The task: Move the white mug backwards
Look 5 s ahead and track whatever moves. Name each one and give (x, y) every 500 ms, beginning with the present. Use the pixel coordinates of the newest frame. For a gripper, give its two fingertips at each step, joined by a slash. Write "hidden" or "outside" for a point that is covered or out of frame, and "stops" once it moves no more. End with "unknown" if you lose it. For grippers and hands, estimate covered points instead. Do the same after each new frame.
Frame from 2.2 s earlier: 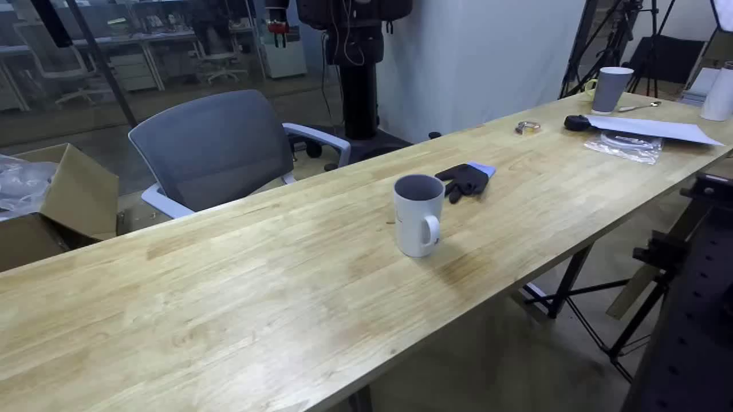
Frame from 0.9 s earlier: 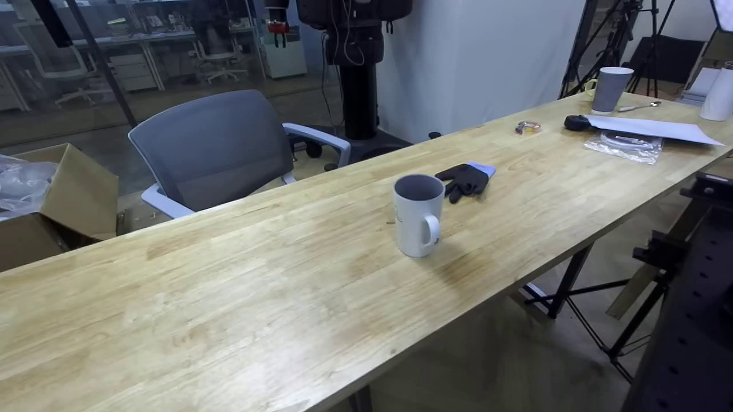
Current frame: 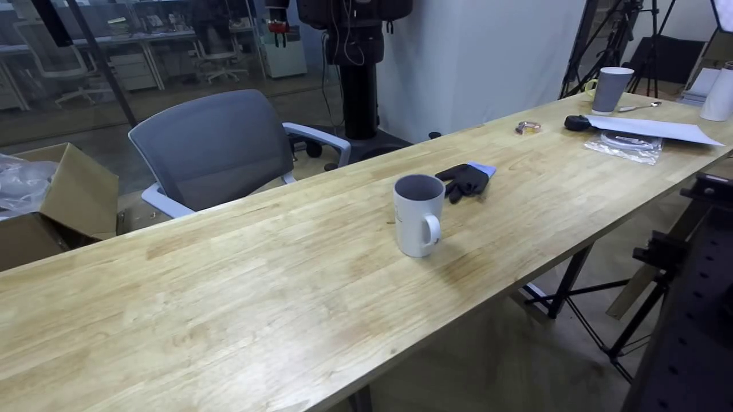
black two-finger gripper: outside outside outside (452, 2)/(522, 6) (452, 17)/(520, 19) (451, 45)/(515, 43) (449, 72)/(510, 67) (443, 94)/(501, 86) (433, 112)/(489, 102) (424, 129)/(477, 118) (419, 145)/(470, 133)

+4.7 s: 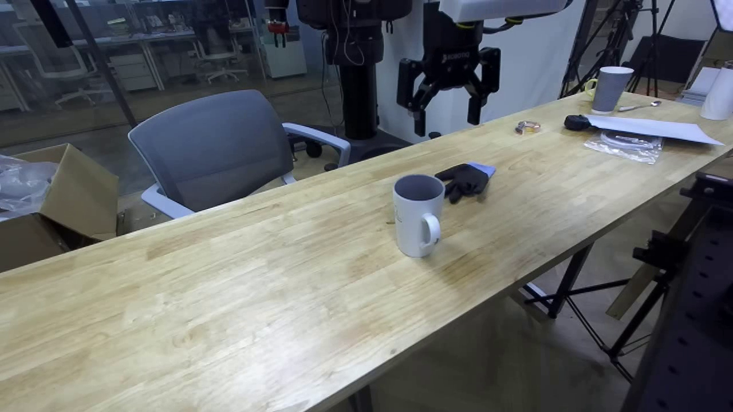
black two-finger gripper: (420, 135)/(473, 124) (418, 150)/(469, 137) (419, 163)/(469, 150) (422, 177)/(470, 163) (421, 187)/(470, 173) (412, 188)/(461, 179) (402, 190)/(452, 185) (409, 200)/(460, 191) (411, 213)/(462, 201) (413, 219)/(454, 208) (421, 215)/(446, 208)

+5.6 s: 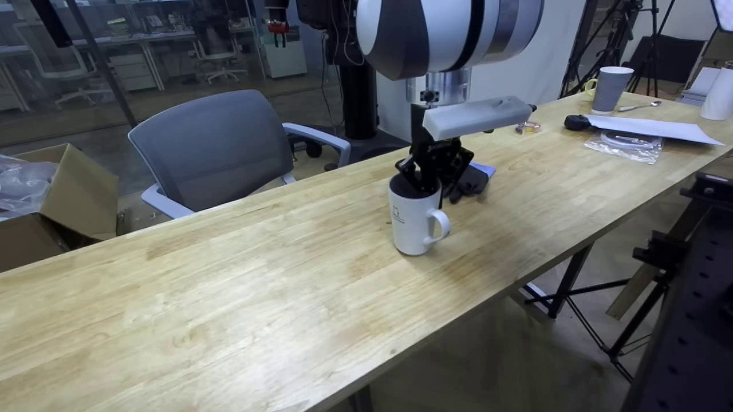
white mug: (416, 213) (404, 189) (396, 177) (388, 173) (380, 171) (373, 173) (365, 161) (359, 162) (359, 171) stops
black two-finger gripper: (431, 209)/(436, 208) (421, 184)/(427, 183) (414, 170)/(420, 169) (406, 166)/(412, 165) (397, 164)/(403, 163) (389, 167)/(395, 166) (380, 156)/(386, 154) (374, 158)/(380, 157) (373, 166)/(378, 165) stops

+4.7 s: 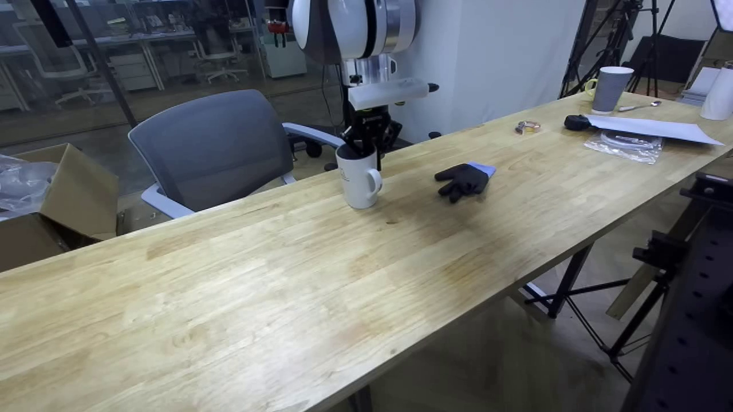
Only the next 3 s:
black two-finger gripper: (373, 171)/(379, 169) (365, 168)/(381, 165) (353, 162)/(388, 155) (349, 148)/(391, 140) (348, 126)/(391, 120) (349, 112)/(393, 107) (352, 110)/(396, 105)

